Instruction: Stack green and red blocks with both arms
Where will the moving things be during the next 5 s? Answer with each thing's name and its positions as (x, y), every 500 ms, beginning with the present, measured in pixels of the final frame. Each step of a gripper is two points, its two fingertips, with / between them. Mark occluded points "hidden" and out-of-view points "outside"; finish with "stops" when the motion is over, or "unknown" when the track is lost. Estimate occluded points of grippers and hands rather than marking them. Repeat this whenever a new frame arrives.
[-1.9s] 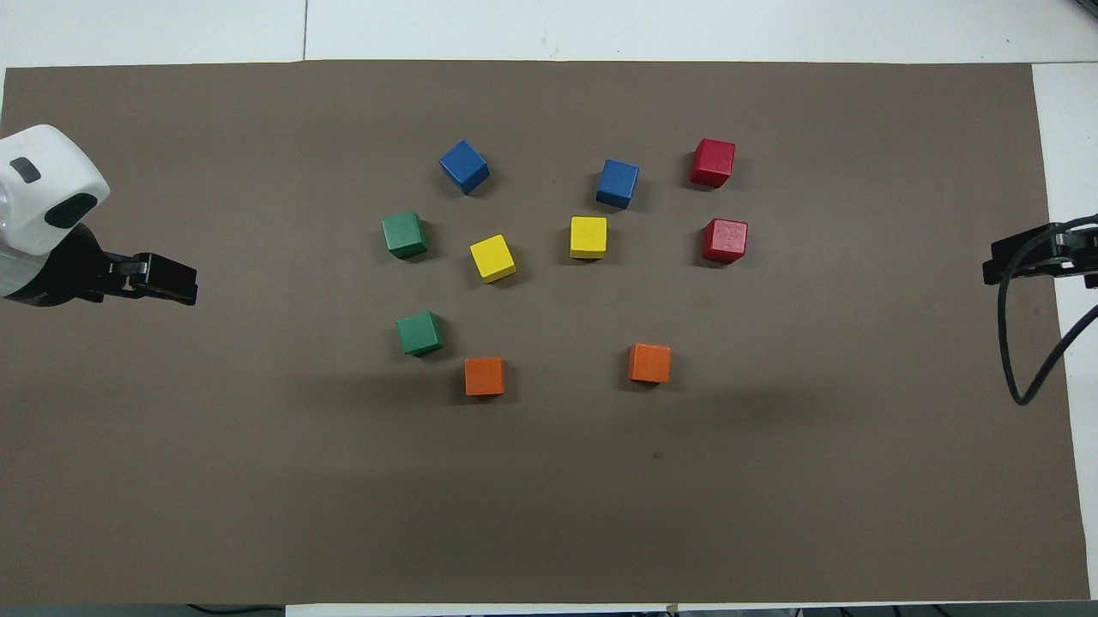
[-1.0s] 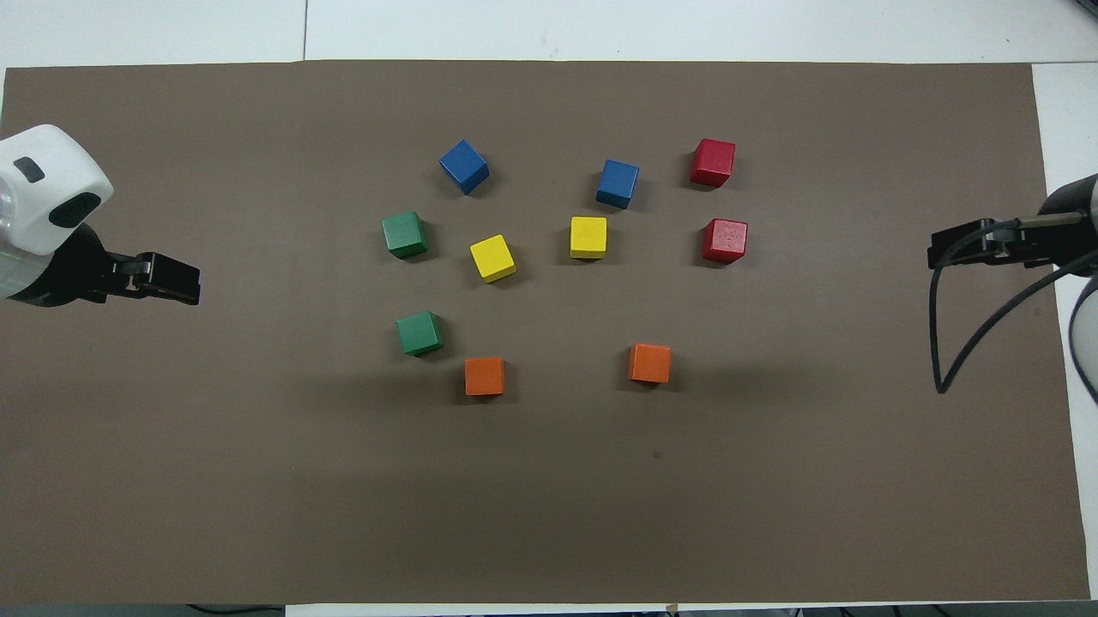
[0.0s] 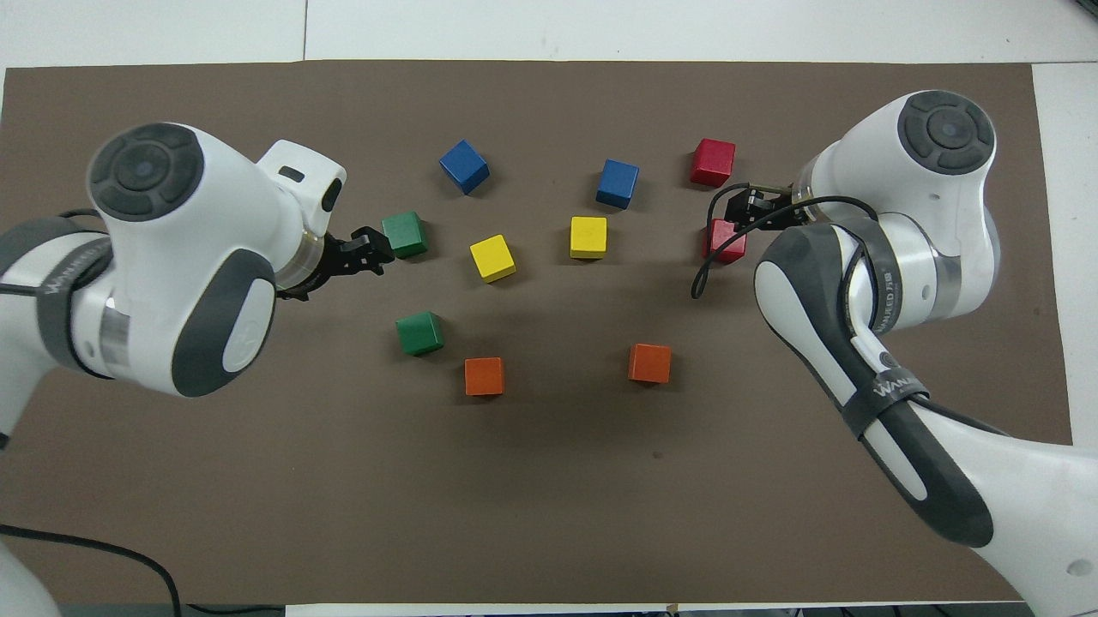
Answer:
green block: (419, 333) (419, 333) (419, 333) hidden hidden (252, 280) (231, 275) (238, 279) (237, 283) (237, 283) hidden
red block: (724, 240) (724, 240) (724, 240) (724, 240) (725, 240) (742, 242) (867, 247) (876, 259) (867, 252) stops
robot's left gripper: (373, 264)/(305, 288) (429, 314)/(370, 337) (442, 326)/(385, 347) (449, 331)/(397, 349) (410, 321)/(376, 332) (268, 287)/(232, 293) (252, 283)/(217, 287) (254, 289)/(220, 291) (258, 280)/(199, 283) (320, 221)/(257, 239) (416, 213)/(359, 236)
robot's right gripper: (806, 241)/(741, 225) (769, 231)/(708, 214) (760, 239)/(702, 224) (757, 247)/(700, 233) (745, 250)/(706, 240) (751, 249)/(718, 242) (887, 255)/(851, 252) (889, 265)/(855, 264) (886, 261)/(851, 260) (902, 255)/(842, 253) (866, 206)/(799, 202)

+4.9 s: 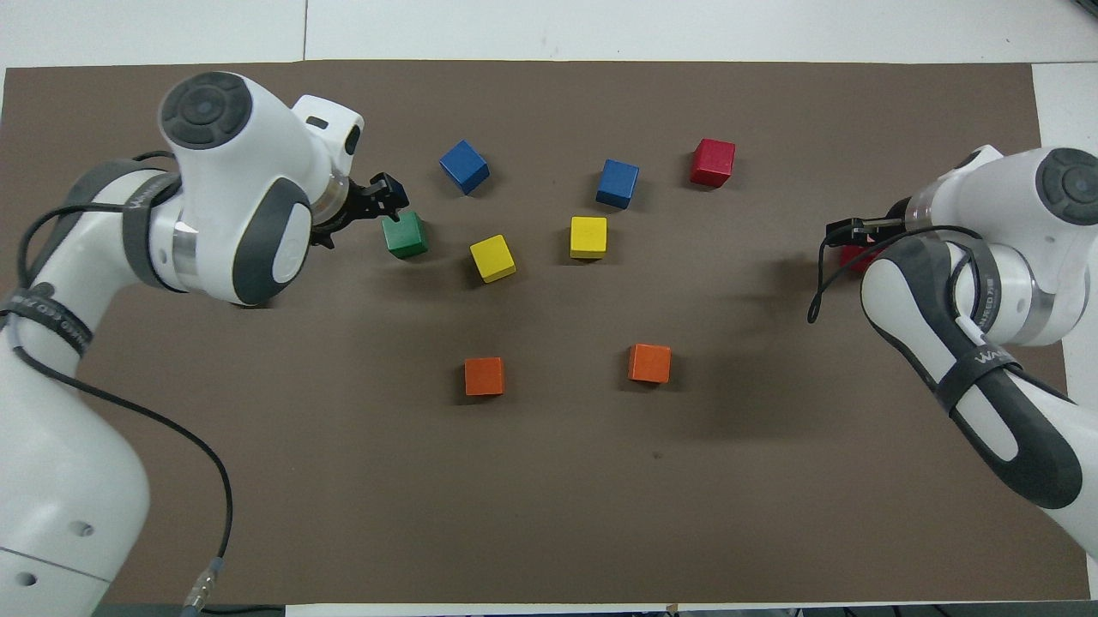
green block: (403, 235) (403, 235) (398, 237) (322, 244) (230, 257) (200, 267) (204, 267) (211, 268) stops
red block: (712, 163) (712, 163) hidden hidden hidden hidden hidden hidden (878, 220) (880, 232) (880, 233)
robot's left gripper: (414, 213)/(357, 237) (422, 221)/(368, 244) (417, 233)/(382, 247) (358, 231)/(322, 242) (226, 268)/(187, 270) (223, 272)/(186, 273) (228, 272)/(192, 274) (233, 272)/(197, 274) (236, 275)/(200, 277) (243, 274)/(188, 277) (218, 276)/(149, 279)
robot's right gripper: (880, 216)/(814, 214) (797, 175)/(733, 164) (755, 151)/(696, 141) (743, 152)/(685, 143) (739, 151)/(682, 142) (724, 165)/(686, 159) (723, 167)/(691, 161) (812, 171)/(775, 167) (894, 222)/(857, 217) (890, 230)/(854, 224) (891, 233)/(856, 225)

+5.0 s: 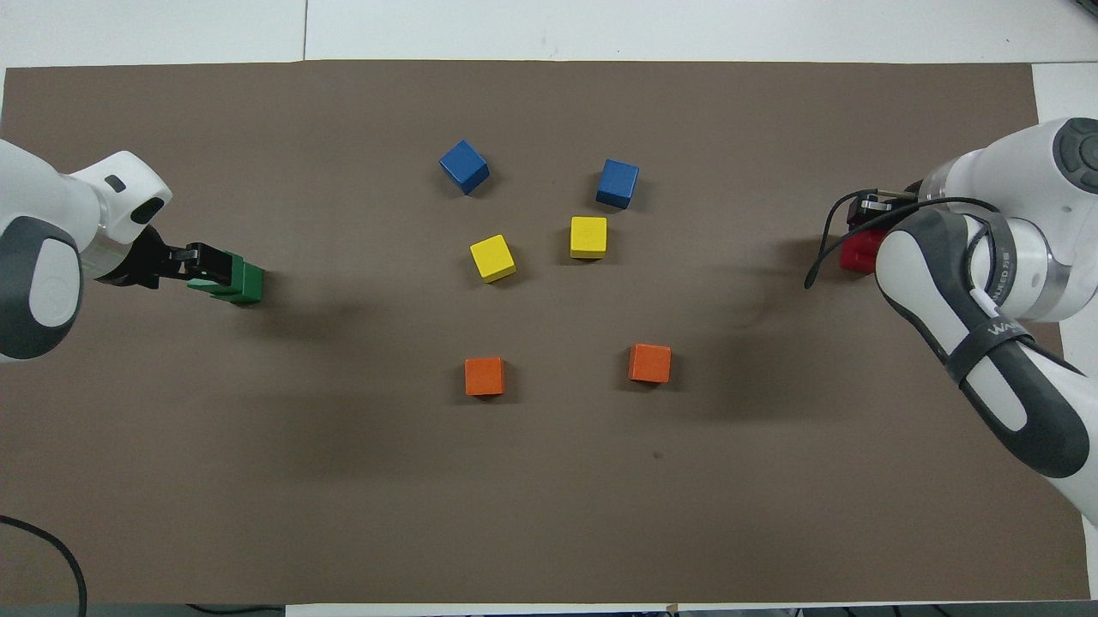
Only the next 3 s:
robot's left gripper: (213, 277)/(143, 280) (165, 304)/(82, 307) (182, 304)/(99, 304) (190, 304)/(108, 304) (189, 305)/(107, 305) (183, 304)/(100, 304) (159, 299)/(70, 299)
robot's right gripper: (891, 233)/(855, 225) (904, 234)/(844, 221) (986, 209)/(908, 196) (1059, 243)/(967, 240) (1065, 270)/(972, 267) (1066, 248)/(969, 249) (1060, 250)/(964, 249)

